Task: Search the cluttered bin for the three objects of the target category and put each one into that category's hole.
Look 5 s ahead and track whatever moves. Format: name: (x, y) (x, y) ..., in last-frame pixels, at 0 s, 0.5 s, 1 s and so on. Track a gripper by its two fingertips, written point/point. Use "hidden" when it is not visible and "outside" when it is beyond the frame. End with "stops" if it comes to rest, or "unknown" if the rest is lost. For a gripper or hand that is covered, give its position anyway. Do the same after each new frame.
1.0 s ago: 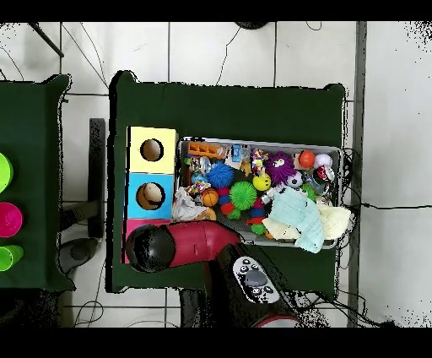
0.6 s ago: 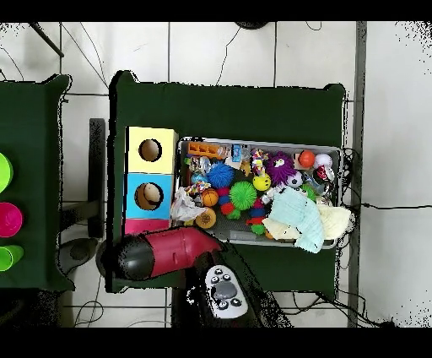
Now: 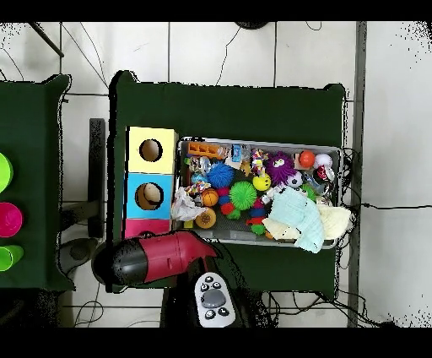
gripper: (148, 246)/(149, 246) (148, 245)/(149, 245) (149, 242)/(150, 242) (156, 242)/(157, 242) (149, 237)/(160, 238) stops

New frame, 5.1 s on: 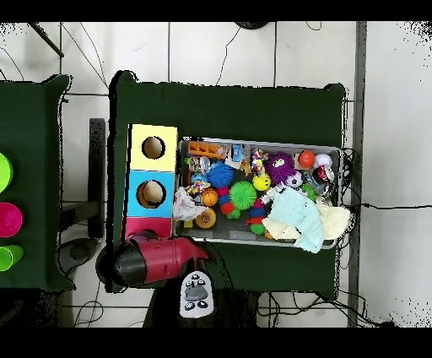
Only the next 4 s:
gripper: (149, 236)/(160, 237) (148, 238)/(159, 239) (153, 238)/(156, 238) (160, 232)/(160, 232) (162, 230)/(162, 230) (178, 228)/(178, 228) (221, 216)/(221, 216) (254, 196)/(254, 196) (249, 211)/(249, 211)

